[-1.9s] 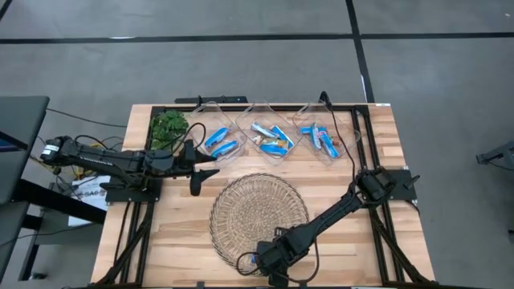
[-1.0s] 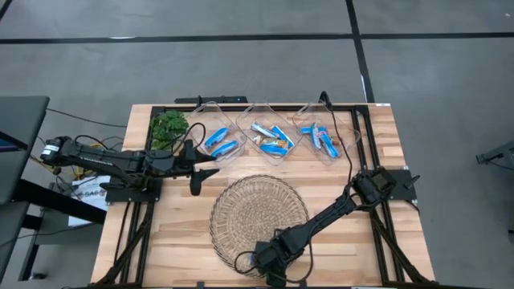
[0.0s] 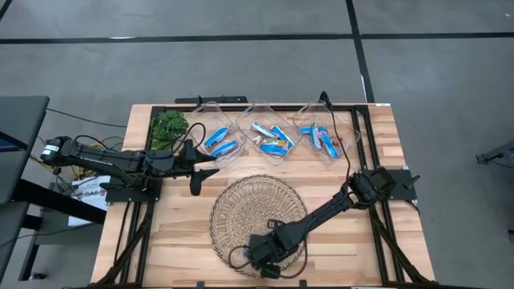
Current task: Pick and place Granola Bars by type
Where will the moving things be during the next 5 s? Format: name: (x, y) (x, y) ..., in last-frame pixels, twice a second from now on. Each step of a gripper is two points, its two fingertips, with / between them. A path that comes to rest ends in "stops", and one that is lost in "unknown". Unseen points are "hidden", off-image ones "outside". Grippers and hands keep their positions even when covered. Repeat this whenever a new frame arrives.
blue-wrapped granola bar: (250, 253) (230, 224) (225, 193) (220, 162) (216, 143) (214, 142) (214, 138) (213, 128) (211, 125) (212, 129) (221, 140)
robot's left gripper: (217, 158)/(219, 169) (216, 159)/(219, 170) (212, 156)/(215, 167) (210, 143)/(212, 156) (213, 139)/(215, 153) (216, 138)/(218, 149) (217, 142)/(217, 142) (212, 127)/(212, 127) (212, 125)/(212, 125) (212, 132)/(213, 133) (212, 132)/(219, 138)
robot's right gripper: (268, 254)/(269, 250) (247, 225)/(248, 220) (244, 180)/(245, 175) (232, 154)/(233, 150) (225, 150)/(226, 146) (223, 151)/(224, 146) (224, 151)/(224, 146) (244, 150)/(245, 141) (260, 175)/(260, 164) (265, 181)/(265, 171) (271, 192)/(269, 182)

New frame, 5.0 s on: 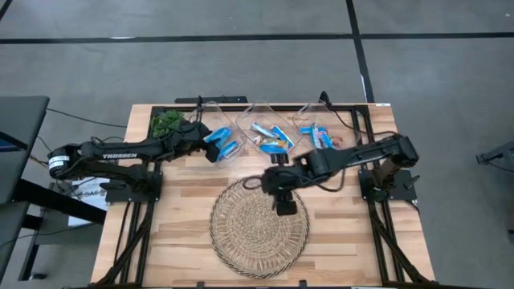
robot's left gripper: (212, 132)/(219, 138) (215, 132)/(222, 140) (212, 129)/(219, 137) (212, 129)/(219, 137) (213, 131)/(220, 138) (216, 134)/(222, 142) (220, 153)/(222, 163) (211, 173)/(210, 184) (204, 178)/(201, 190) stops
robot's right gripper: (271, 192)/(269, 182) (292, 200)/(290, 190) (315, 201)/(310, 193) (327, 201)/(322, 192) (326, 194)/(322, 186) (321, 188)/(320, 180) stops

